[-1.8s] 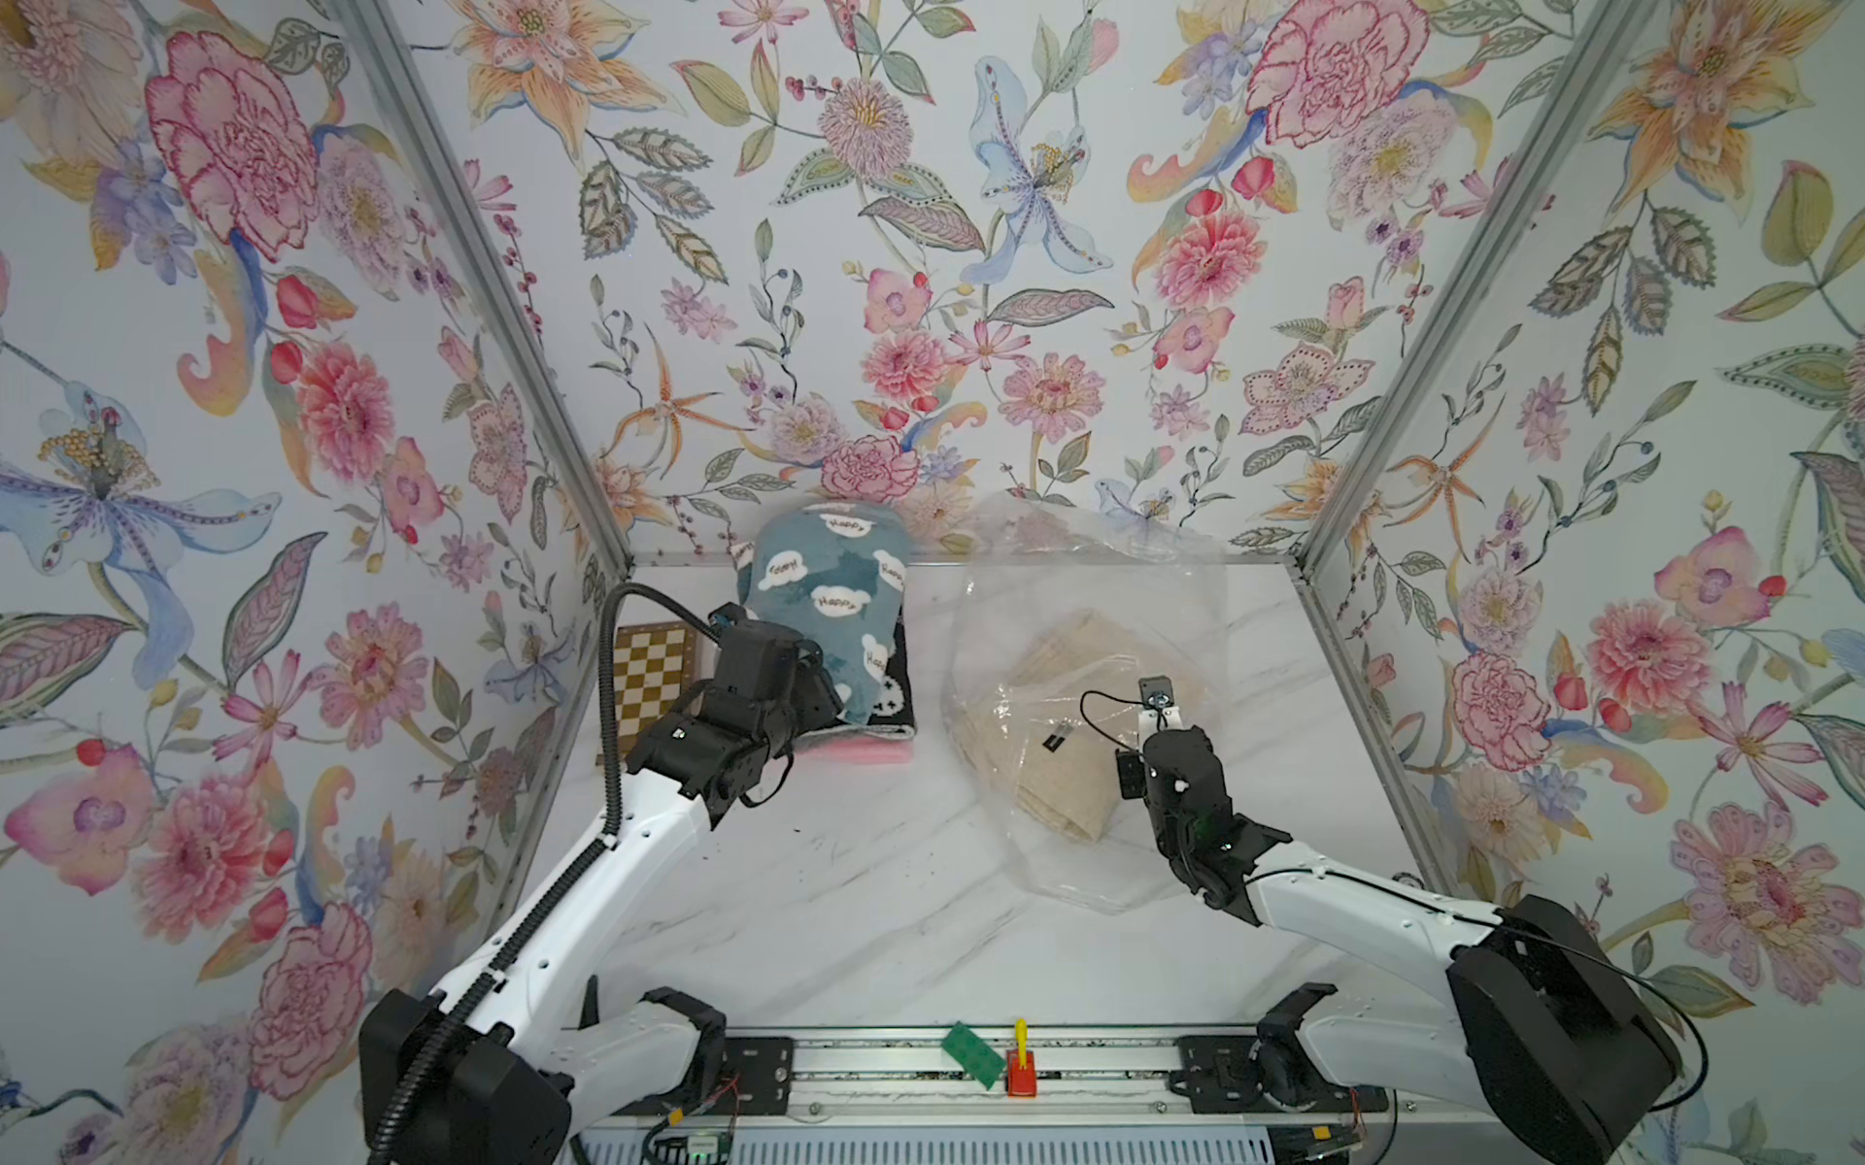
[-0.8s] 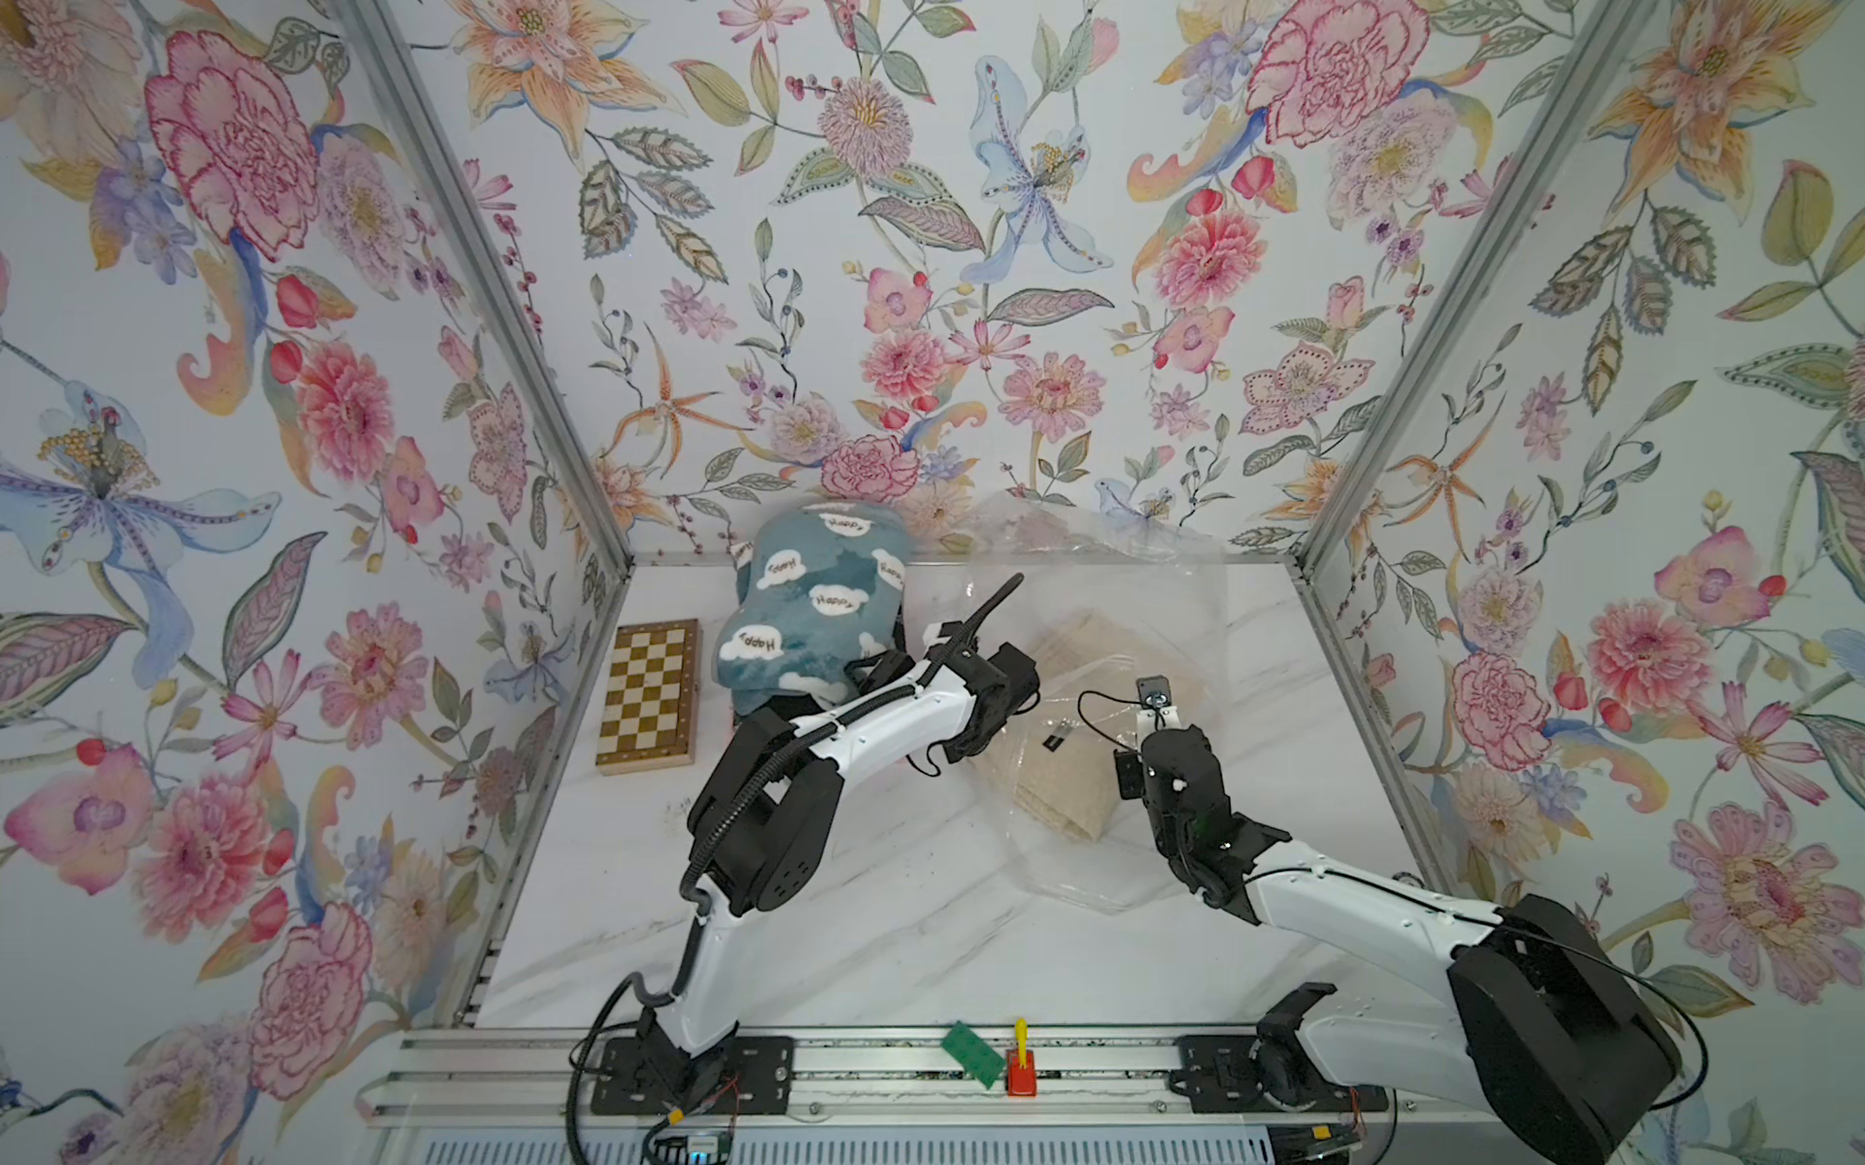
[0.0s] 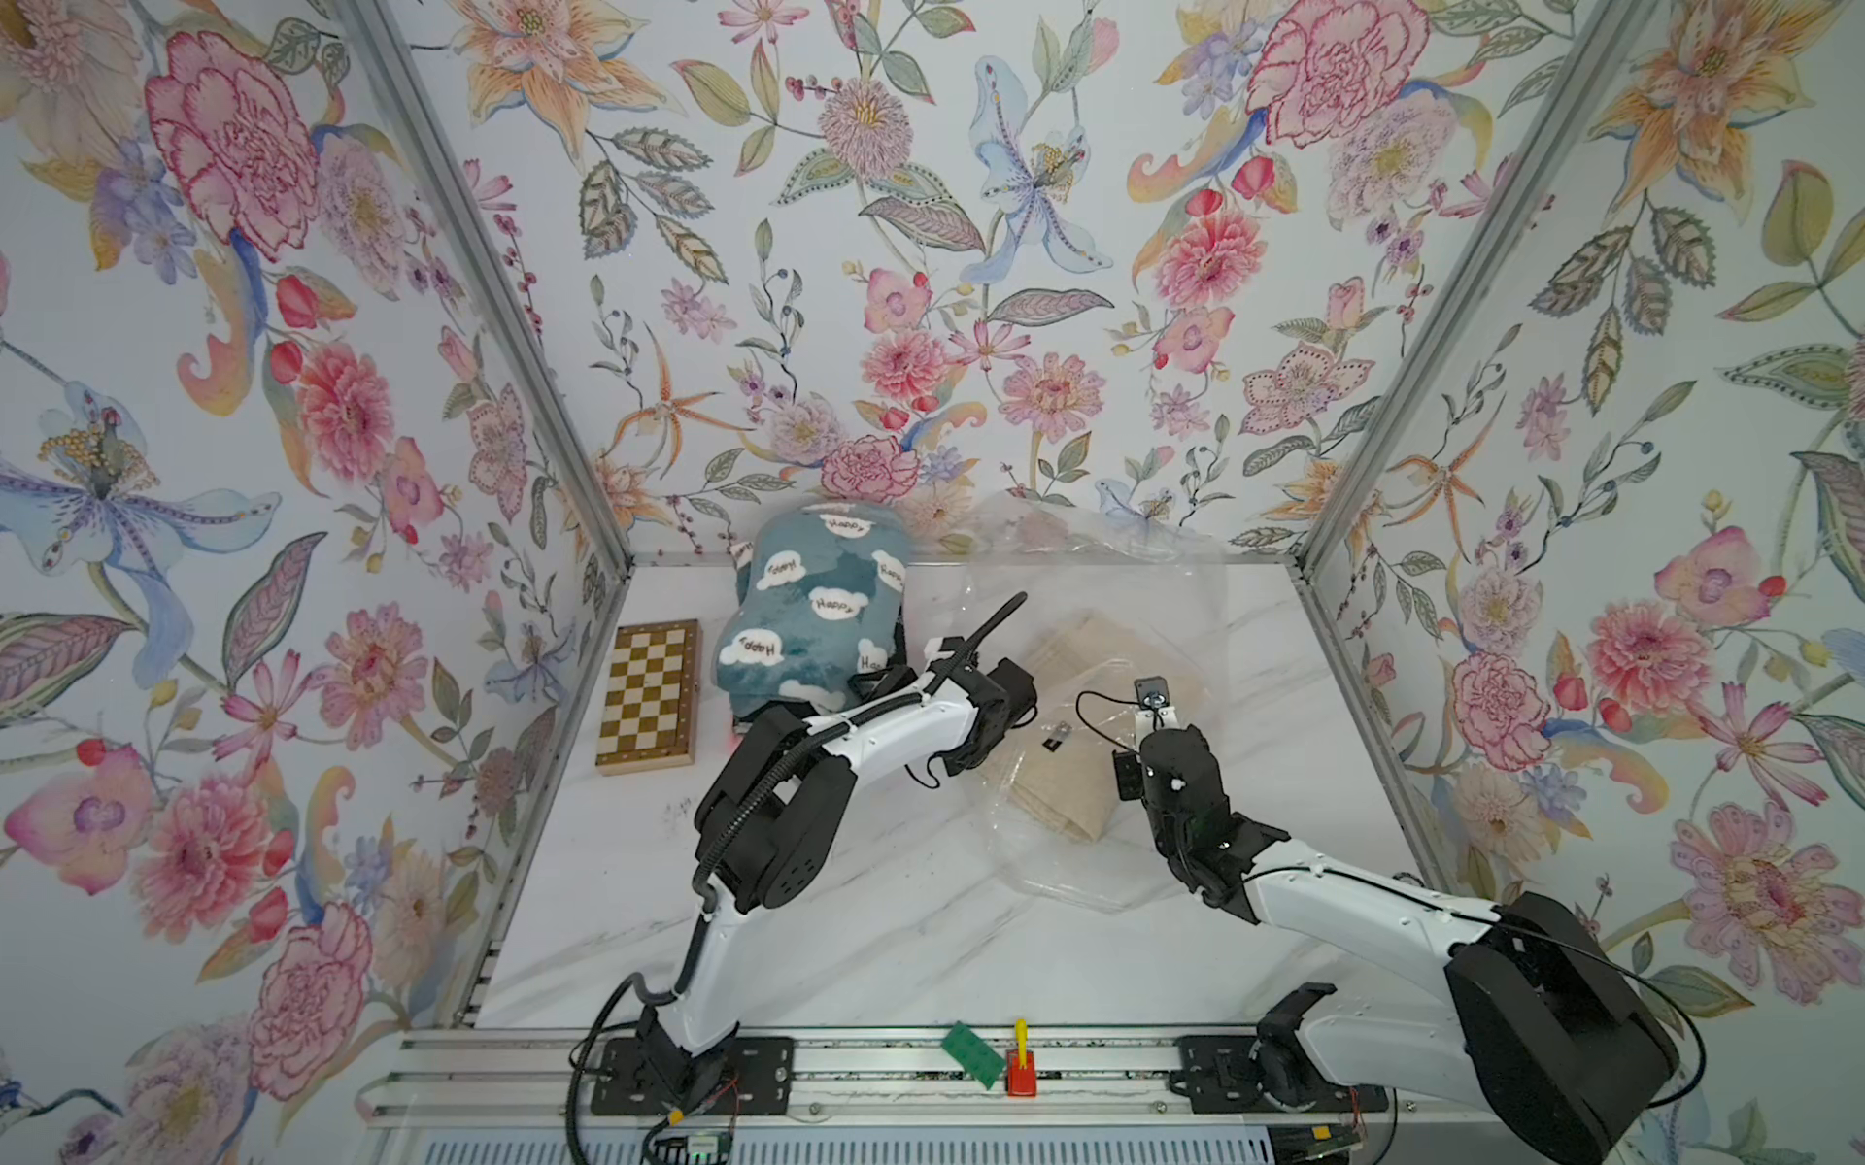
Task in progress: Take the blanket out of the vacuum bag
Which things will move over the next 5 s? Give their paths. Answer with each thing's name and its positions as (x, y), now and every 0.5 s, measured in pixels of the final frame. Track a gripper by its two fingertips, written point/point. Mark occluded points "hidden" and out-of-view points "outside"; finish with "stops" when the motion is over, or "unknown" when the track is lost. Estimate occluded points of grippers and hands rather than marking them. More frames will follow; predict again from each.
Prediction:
left gripper: (860, 690)/(866, 676) (867, 675)/(869, 656) (878, 671)/(875, 649) (883, 681)/(879, 652) (829, 697)/(821, 665) (798, 710)/(786, 682) (790, 714)/(778, 684) (769, 714)/(755, 684) (755, 708)/(743, 679) (790, 635)/(778, 606) (790, 571)/(778, 542)

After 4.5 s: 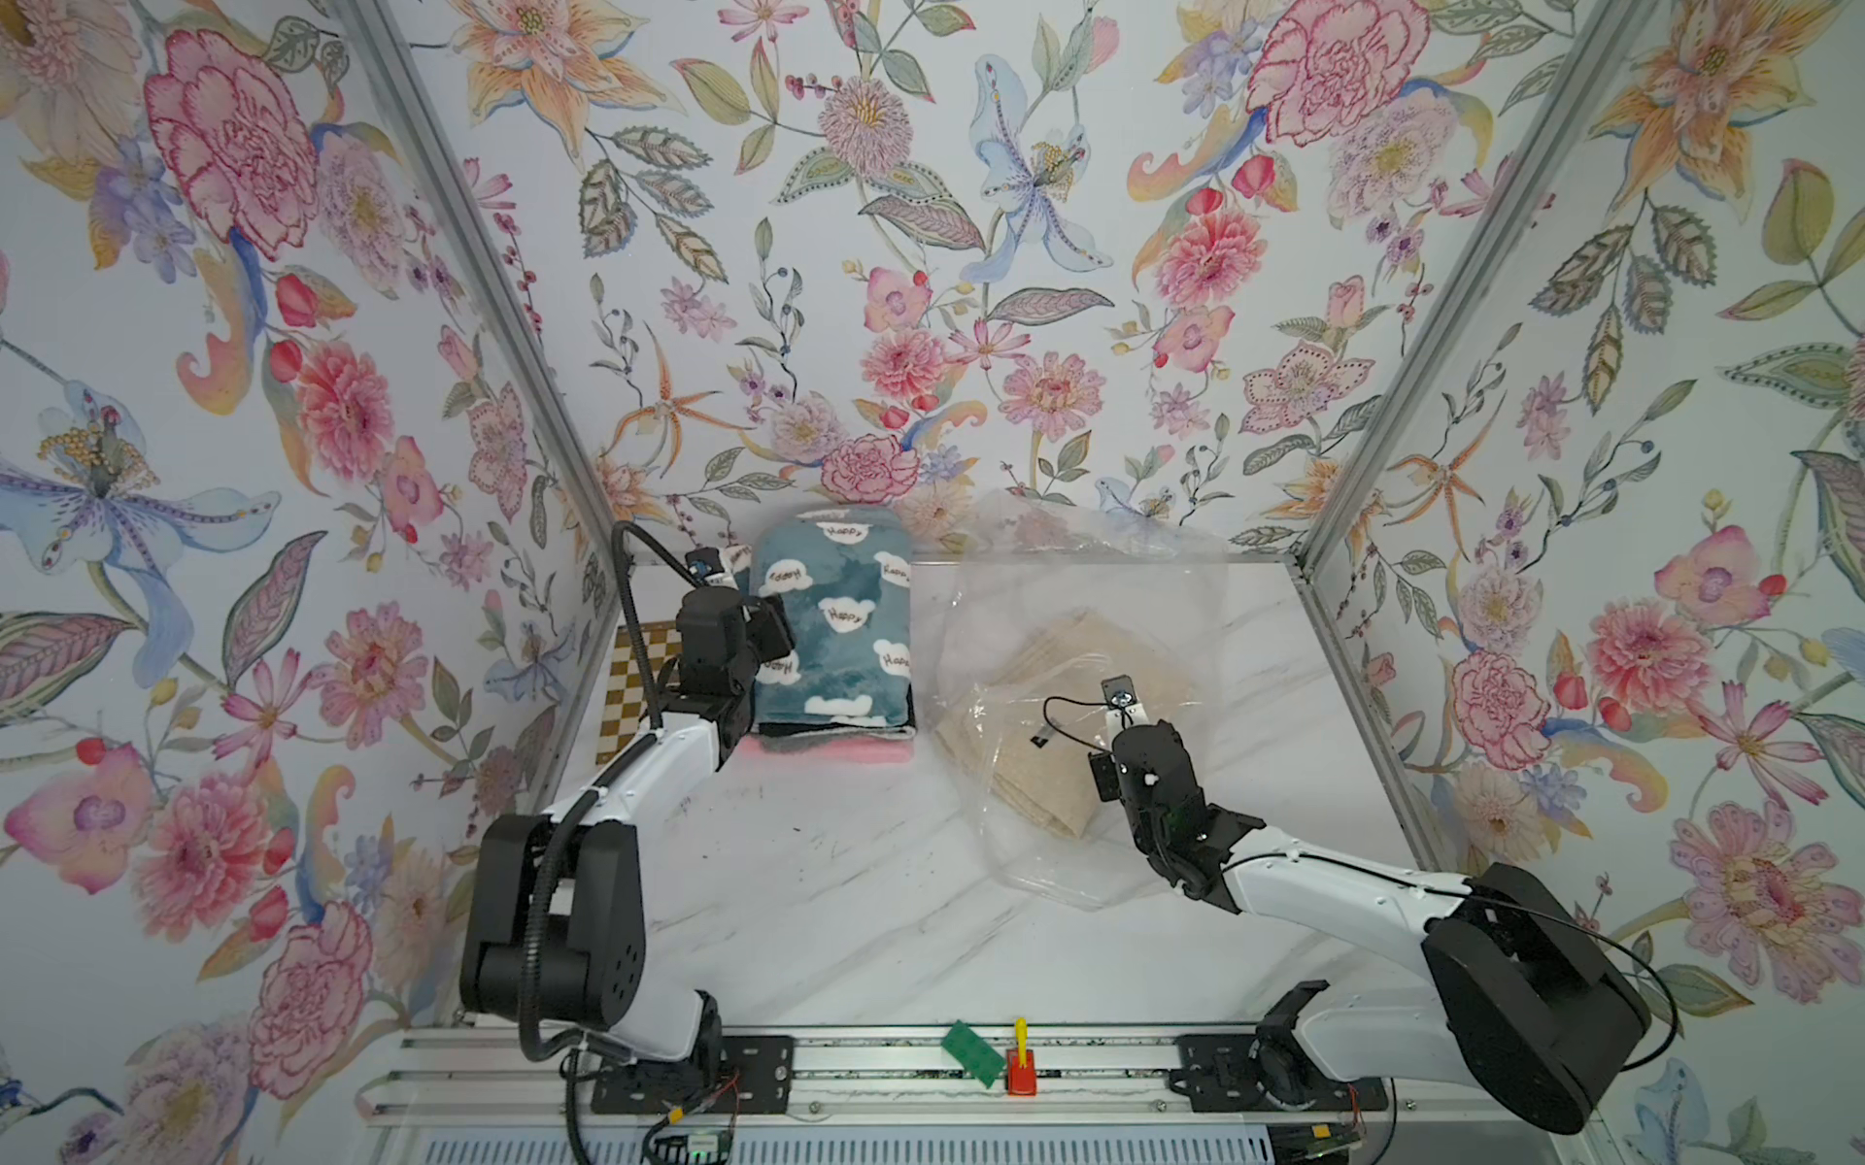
left gripper: (790, 635)/(778, 606) (790, 571)/(778, 542) (787, 585)/(775, 556) (766, 585)/(755, 556) (789, 594)/(785, 559) (812, 602)/(815, 561) (827, 607)/(826, 567) (839, 609)/(833, 571) (932, 695)/(937, 642) (1027, 791)/(1038, 730) (1038, 808)/(1039, 764)

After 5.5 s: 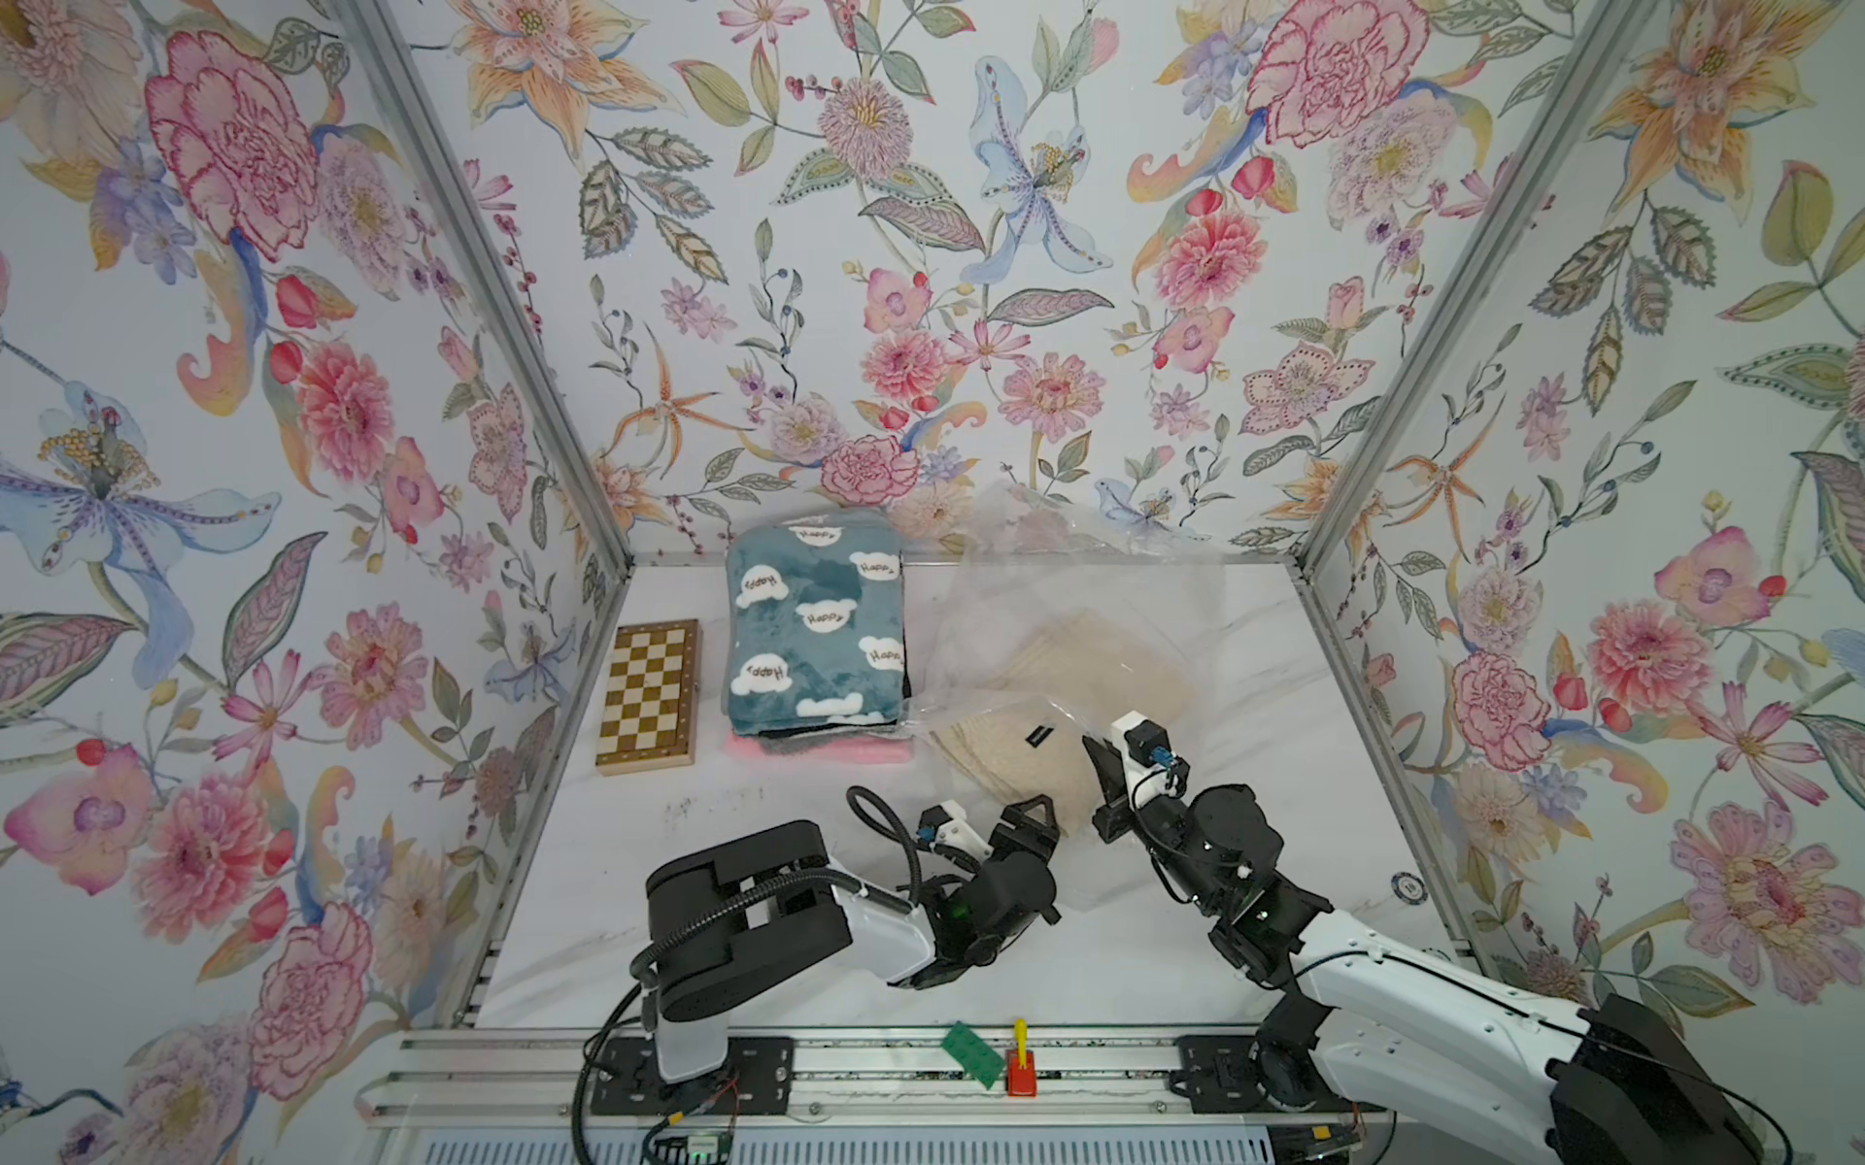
beige folded blanket: (1058, 719) (1060, 717) (1063, 716) (1064, 707) (1064, 737) (1055, 771) (1050, 788) (1052, 771) (1048, 750) (1029, 799) (1011, 841)
left gripper: (1049, 824)/(1040, 798) (1065, 820)/(1050, 793) (1086, 804)/(1064, 778) (1062, 785)/(1041, 761) (1076, 811)/(1062, 788) (1063, 845)/(1056, 820) (1053, 864)/(1050, 838) (1062, 829)/(1058, 803) (1060, 780)/(1054, 754) (1013, 863)/(1004, 838) (968, 928)/(956, 904)

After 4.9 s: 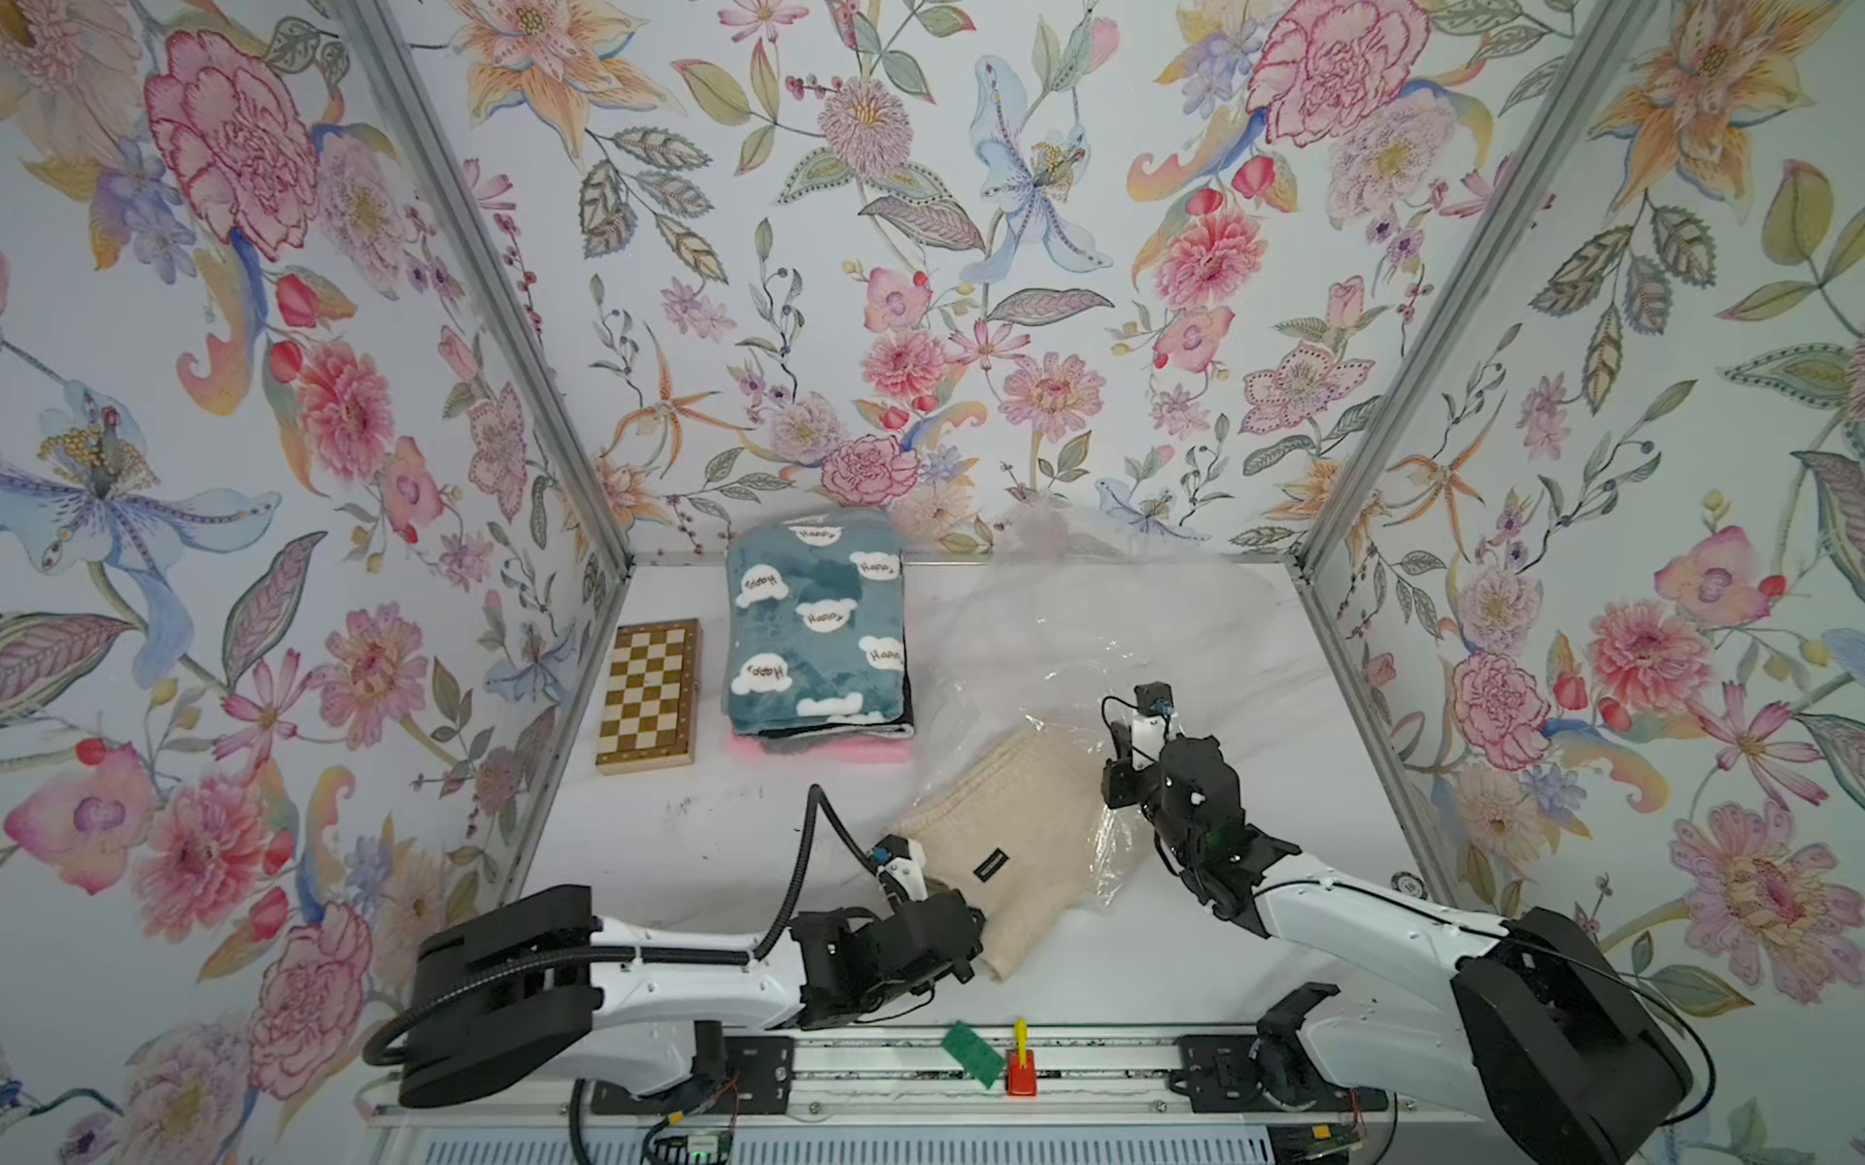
beige folded blanket: (1014, 839) (999, 850) (994, 856) (1004, 854) (1003, 849) (991, 821) (998, 751) (988, 638) (916, 556) (872, 496) (847, 465)
left gripper: (976, 929)/(965, 906) (936, 925)/(923, 899) (933, 909)/(919, 884) (983, 875)/(972, 858) (973, 868)/(961, 851) (979, 816)/(977, 797) (1001, 724)/(1008, 702) (986, 611)/(994, 588) (917, 534)/(920, 511) (876, 468)/(872, 445) (852, 430)/(843, 407)

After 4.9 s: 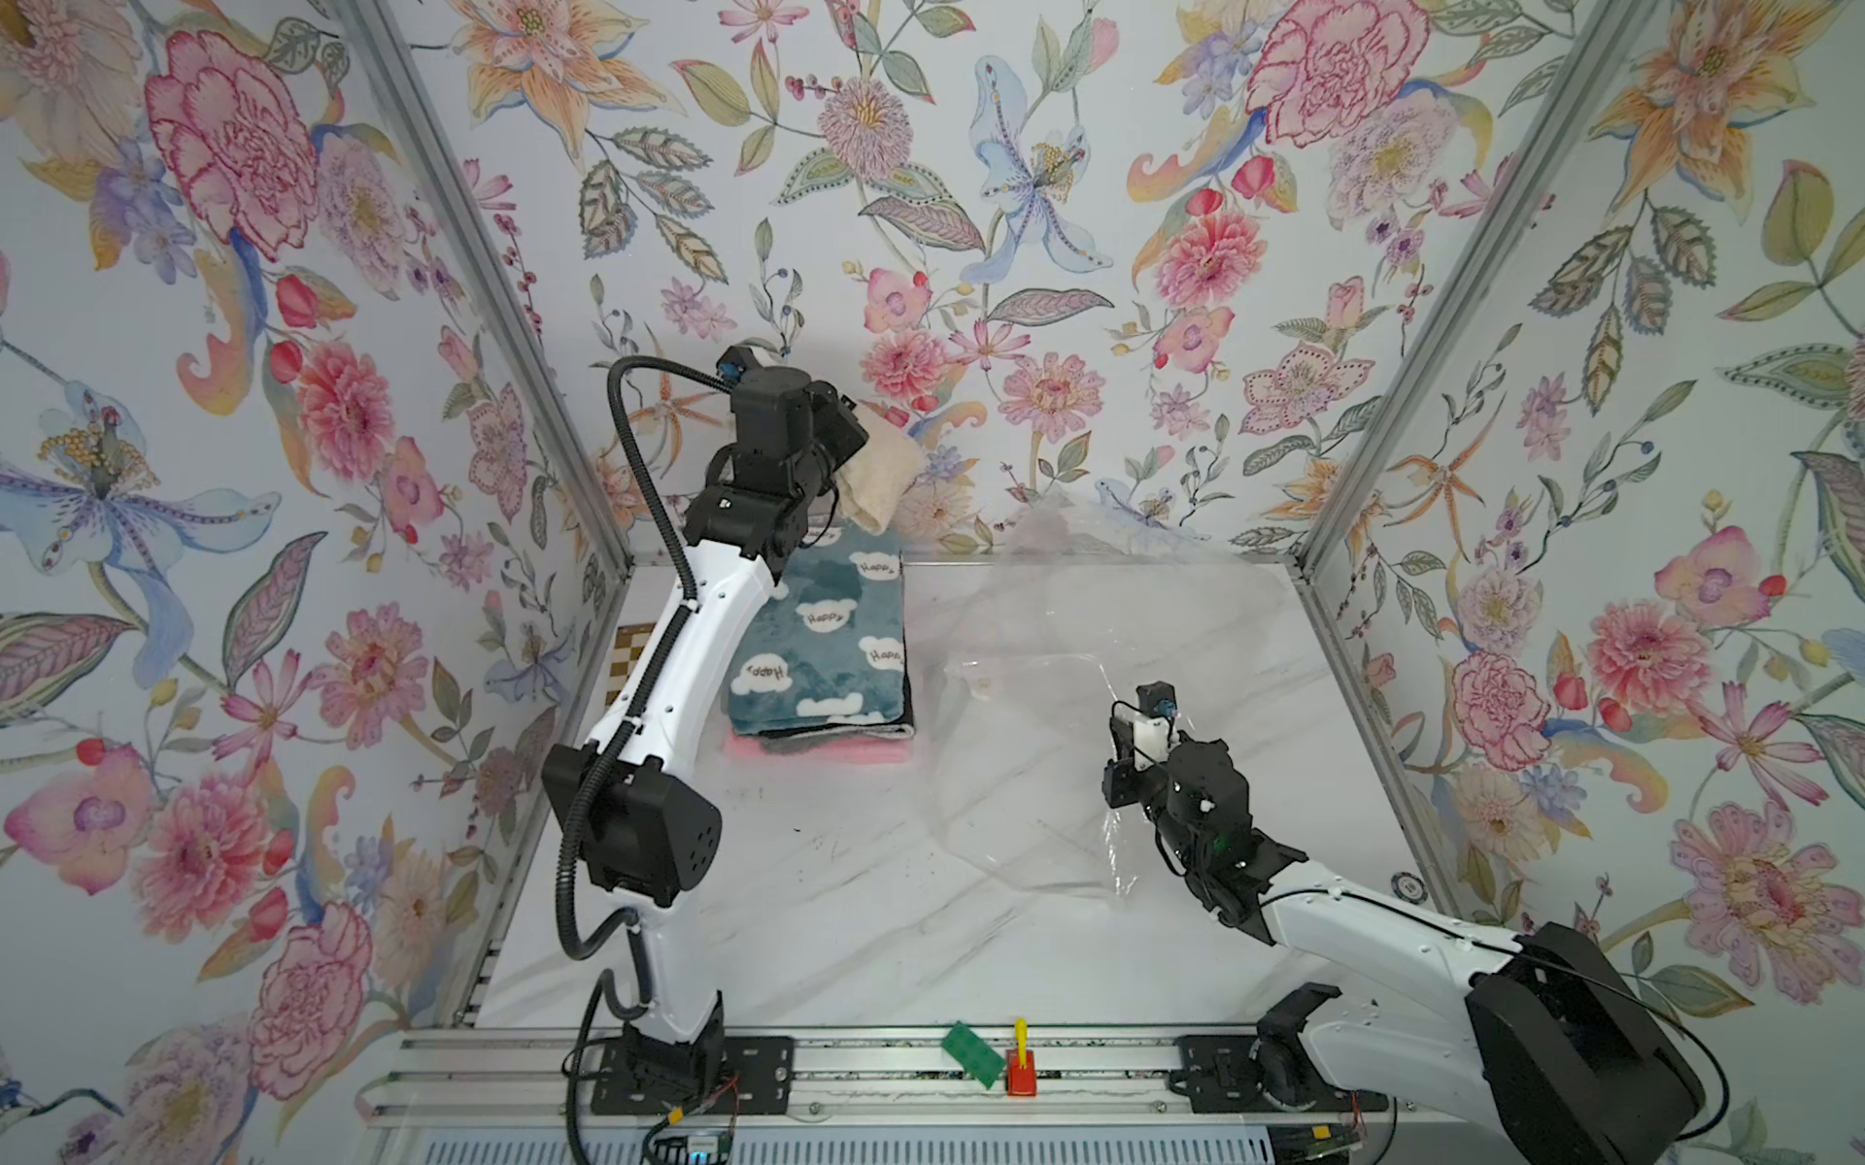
beige folded blanket: (854, 466) (822, 460) (810, 457) (823, 479) (828, 522) (830, 542) (825, 539) (825, 582) (822, 601) stops
left gripper: (860, 431)/(851, 408) (822, 425)/(813, 402) (809, 428)/(800, 404) (817, 448)/(809, 425) (820, 497)/(814, 477) (813, 521)/(807, 501) (810, 513)/(804, 492) (817, 600)/(812, 580) (821, 636)/(815, 616) (824, 649)/(817, 622) (826, 660)/(818, 625)

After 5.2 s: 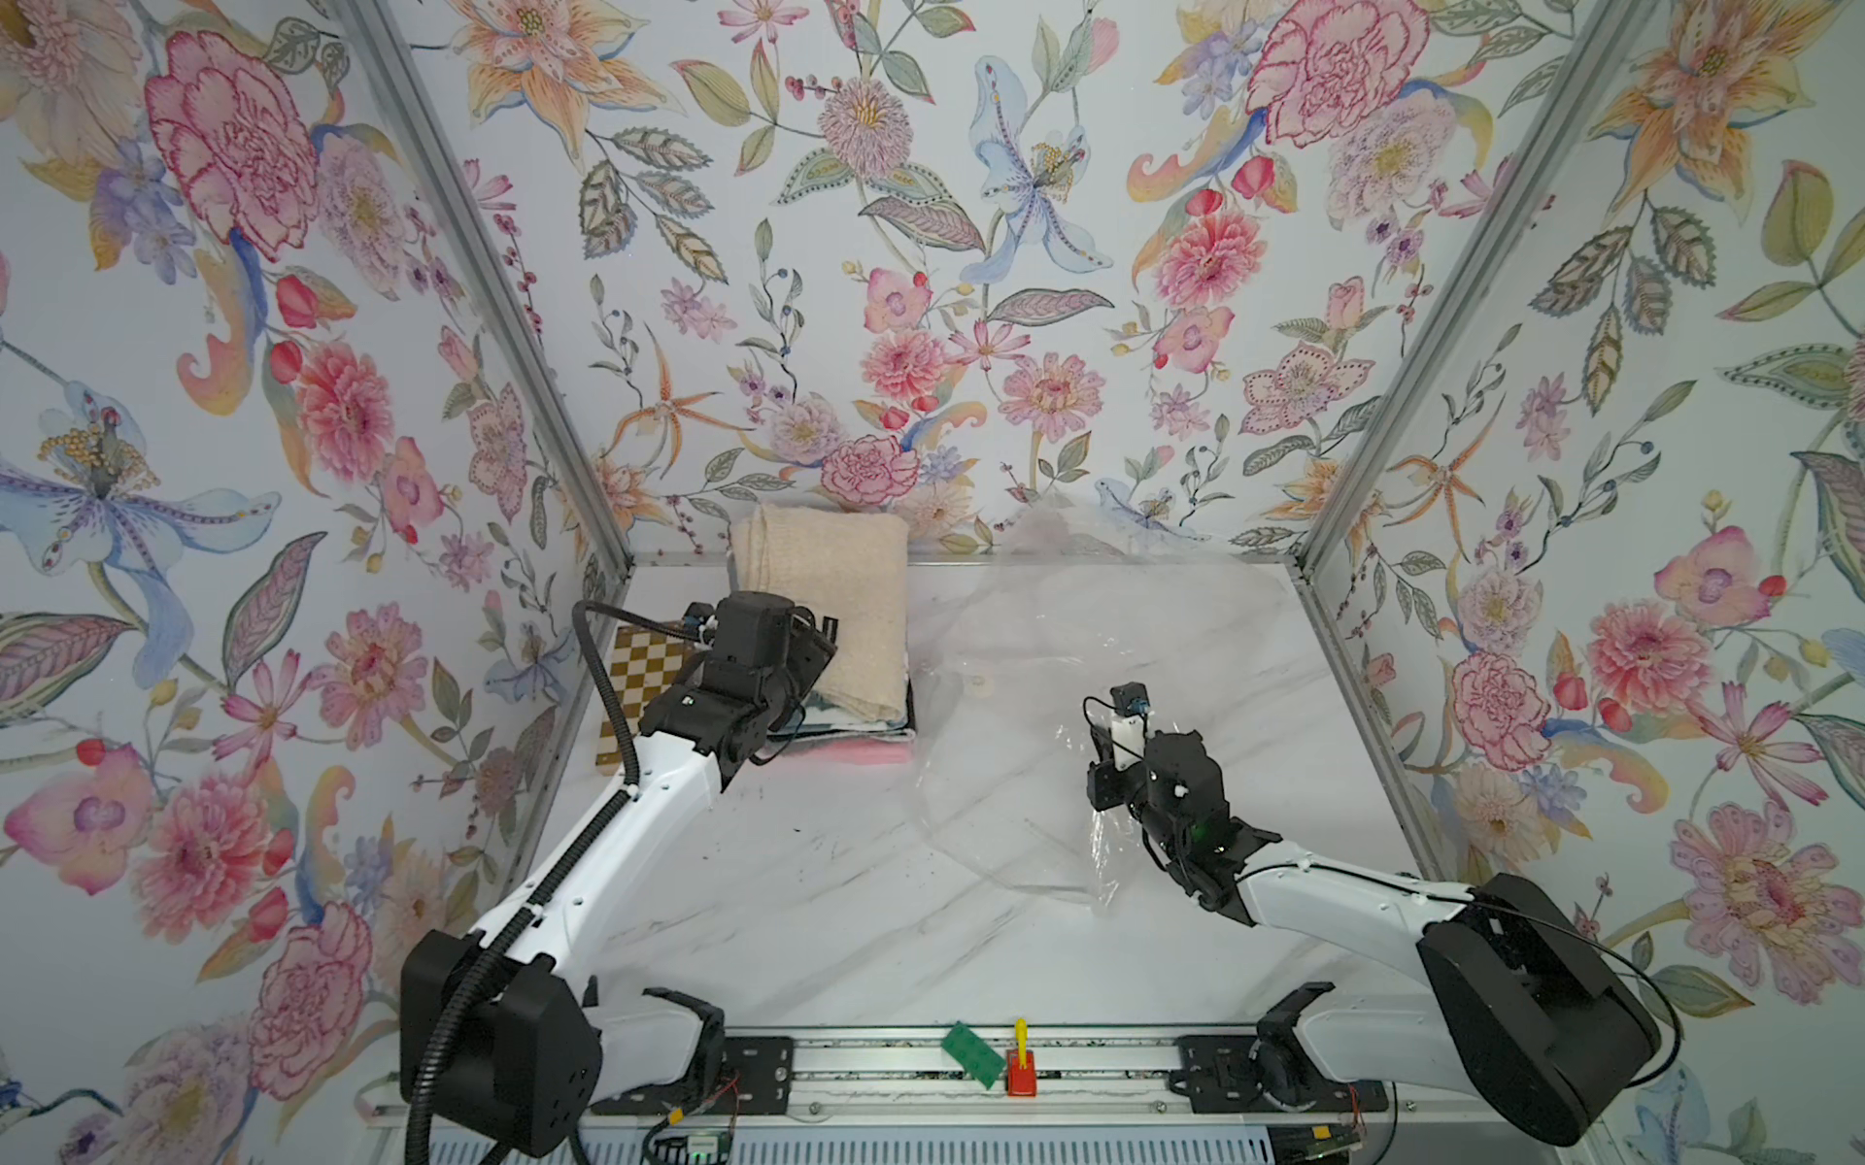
left gripper: (828, 664)/(819, 626) (842, 671)/(826, 631) (896, 659)/(888, 624) (896, 651)/(899, 622) (873, 653)/(881, 629) (867, 657)/(876, 632) (864, 659)/(873, 633) (857, 661)/(863, 638) (866, 665)/(863, 638) (846, 670)/(837, 636) (807, 676)/(798, 632)

